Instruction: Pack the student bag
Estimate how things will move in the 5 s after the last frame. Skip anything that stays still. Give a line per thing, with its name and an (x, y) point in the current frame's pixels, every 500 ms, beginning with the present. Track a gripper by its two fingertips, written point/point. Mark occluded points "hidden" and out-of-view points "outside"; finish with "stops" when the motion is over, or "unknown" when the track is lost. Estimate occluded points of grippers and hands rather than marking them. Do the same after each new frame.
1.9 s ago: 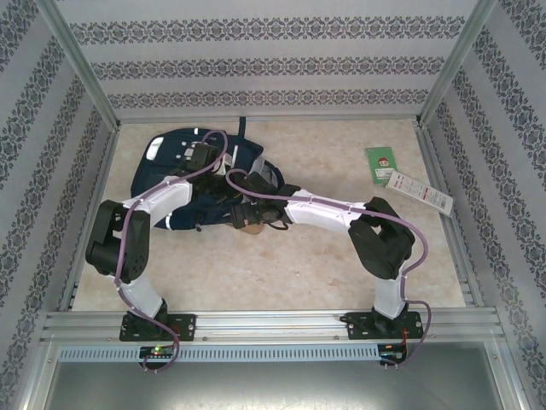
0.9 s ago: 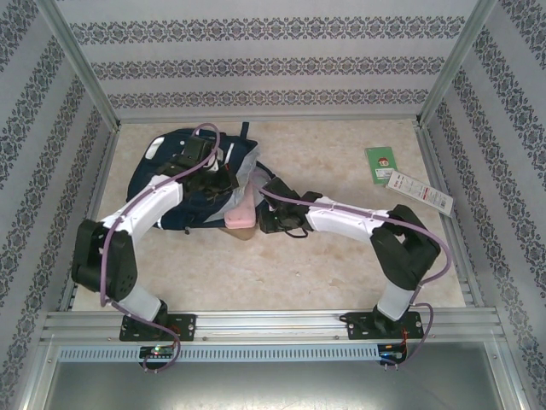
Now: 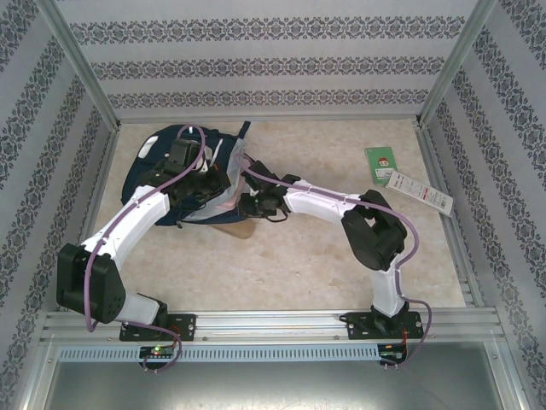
pink pencil case: (228, 189) (229, 181) (232, 180) (234, 178) hidden hidden hidden hidden hidden hidden hidden
green book: (381, 165) (381, 165) (381, 165) (381, 165) (382, 165) (384, 166) (382, 166) (362, 177) (338, 195) (319, 214) (319, 211)
robot's left gripper: (229, 184)/(230, 184) (229, 184)/(229, 184) (223, 170)/(223, 170) (225, 167)/(225, 167) (224, 173)/(225, 172) (219, 172)/(226, 168) (217, 174)/(226, 169) (220, 177)/(230, 172) (240, 185)/(249, 180) (287, 187)/(297, 185) (292, 205)/(303, 205)
robot's right gripper: (243, 212)/(249, 212) (234, 207)/(241, 207) (306, 176)/(317, 179) (359, 158)/(368, 163) (365, 164)/(372, 167) (358, 176)/(364, 179) (382, 152)/(388, 156) (358, 171)/(364, 174) (313, 212)/(320, 214) (324, 218)/(336, 223) (326, 218)/(336, 225)

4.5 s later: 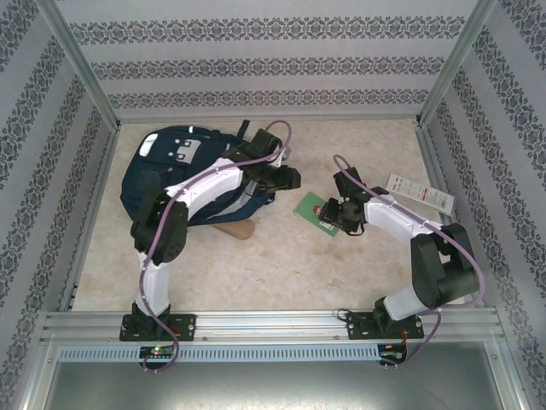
green book: (319, 214) (319, 211) (318, 208) (318, 205) (319, 204) (320, 204) (321, 195) (322, 180) (323, 172) (321, 177) (317, 185)
robot's left gripper: (287, 187)/(298, 185) (292, 205)/(303, 205) (293, 207)/(302, 207) (297, 198)/(305, 195) (305, 195)/(312, 190) (313, 196)/(318, 191) (315, 193)/(318, 190) (315, 167)/(317, 164) (312, 169)/(314, 165) (267, 160)/(277, 158) (233, 171)/(244, 174)
robot's right gripper: (325, 218)/(336, 224) (326, 218)/(336, 224) (325, 217)/(335, 224) (326, 216)/(336, 223) (331, 216)/(341, 222) (329, 214)/(339, 221) (327, 209)/(342, 220) (326, 175)/(333, 194) (326, 173)/(326, 176) (326, 178)/(326, 181) (319, 185)/(319, 189)

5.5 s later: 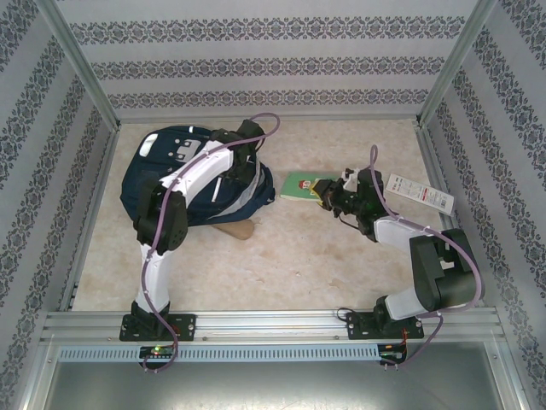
navy blue backpack: (195, 177) (207, 178) (208, 178) (210, 179) (211, 179) (211, 179) (211, 179) (211, 179) (210, 180) stops
green book: (308, 186) (273, 173) hidden hidden hidden hidden hidden hidden hidden hidden hidden
long white printed pack: (420, 194) (420, 194) (420, 194) (420, 194) (420, 194) (420, 194) (416, 191) (391, 193) (338, 205) (336, 204) (334, 203)
robot's left gripper: (234, 177)/(234, 178) (218, 151)/(218, 151) (218, 150)/(219, 150) (217, 151)/(217, 151) (216, 152)/(217, 152) (218, 153)/(218, 153) (218, 155)/(219, 155) (219, 156)/(219, 156) (218, 157)/(223, 156) (265, 166)/(271, 166) (307, 197)/(309, 198)
robot's right gripper: (310, 187)/(311, 190) (274, 173)/(276, 176) (217, 170)/(219, 172) (208, 167)/(223, 180) (254, 170)/(273, 181) (366, 165)/(385, 182) (380, 168)/(396, 185) (338, 180)/(356, 194) (287, 219)/(310, 225) (333, 215)/(345, 224) (336, 208)/(342, 215)

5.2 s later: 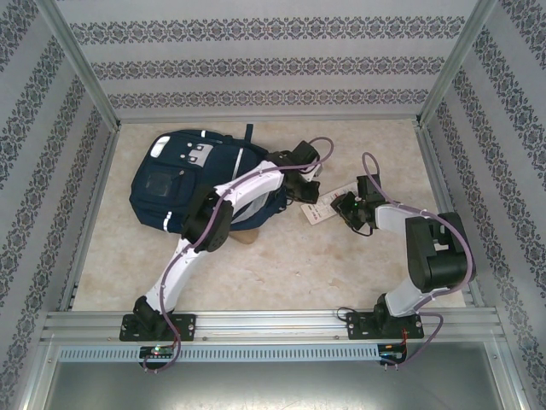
long white printed pack: (334, 202) (329, 199) (324, 193) (322, 190) (310, 187) (289, 177) (245, 169) hidden hidden hidden hidden
robot's left gripper: (311, 201)/(313, 201) (312, 210)/(314, 210) (311, 209)/(313, 209) (274, 159)/(281, 160) (246, 179)/(254, 182) (243, 169)/(243, 169) (222, 148)/(222, 148) (222, 150)/(222, 150) (222, 151)/(222, 151) (218, 149)/(218, 149) (215, 147)/(216, 147)
robot's right gripper: (334, 207)/(341, 215) (332, 204)/(339, 214) (327, 199)/(327, 200) (326, 194)/(326, 194) (320, 195)/(320, 196) (294, 182)/(294, 182) (248, 174)/(248, 174) (208, 174)/(216, 181) (235, 179)/(249, 187) (247, 234)/(265, 230) (241, 248)/(262, 235)

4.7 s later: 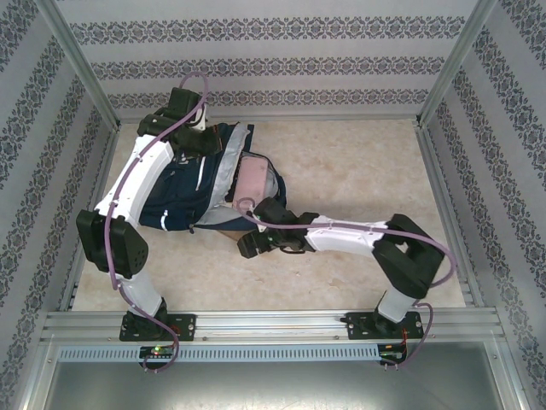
navy blue backpack: (212, 180) (211, 179) (205, 179) (204, 179) (203, 180) stops
pink pencil case: (250, 184) (249, 182) (242, 181) (242, 181) (242, 182) (242, 183) (240, 185) (239, 187) (239, 187) (239, 185) (241, 183)
brown glasses case: (236, 230) (235, 229) (230, 226) (228, 220) (226, 213) (220, 212) (209, 214) (202, 216) stops
robot's left gripper: (216, 148)/(216, 148) (215, 147)/(215, 147) (210, 147)/(211, 147) (207, 145)/(207, 145) (210, 148)/(211, 148) (211, 155)/(211, 155) stops
robot's right gripper: (244, 246)/(264, 237) (237, 244)/(257, 230) (237, 240)/(250, 229) (249, 257)/(262, 245) (253, 236)/(266, 223) (238, 222)/(248, 207) (223, 222)/(231, 207) (220, 228)/(232, 207) (235, 217)/(246, 207) (224, 222)/(233, 215) (223, 216)/(232, 210)

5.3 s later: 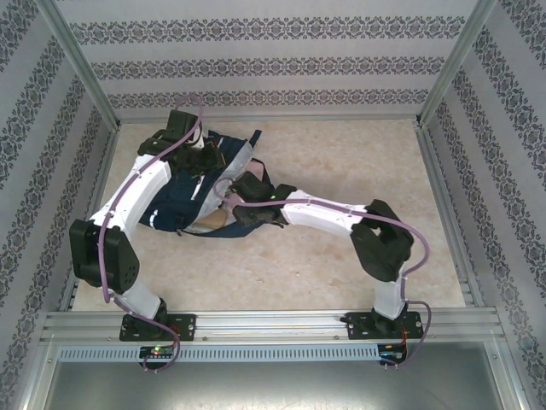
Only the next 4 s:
navy blue backpack: (203, 184) (222, 190) (232, 191) (232, 191) (233, 190) stops
brown glasses case: (206, 219) (243, 225) hidden hidden hidden hidden hidden hidden hidden
robot's left gripper: (222, 164)/(222, 164) (264, 174)/(264, 174) (245, 171)/(261, 166) (189, 236)/(204, 225) (198, 239)/(208, 227) (205, 230)/(205, 230) stops
robot's right gripper: (241, 214)/(252, 208) (274, 205)/(288, 202) (274, 214)/(290, 212) (245, 229)/(260, 225) (230, 235)/(245, 230) (225, 244)/(240, 241) (223, 248)/(234, 248) (220, 244)/(228, 244) (228, 244)/(230, 244)

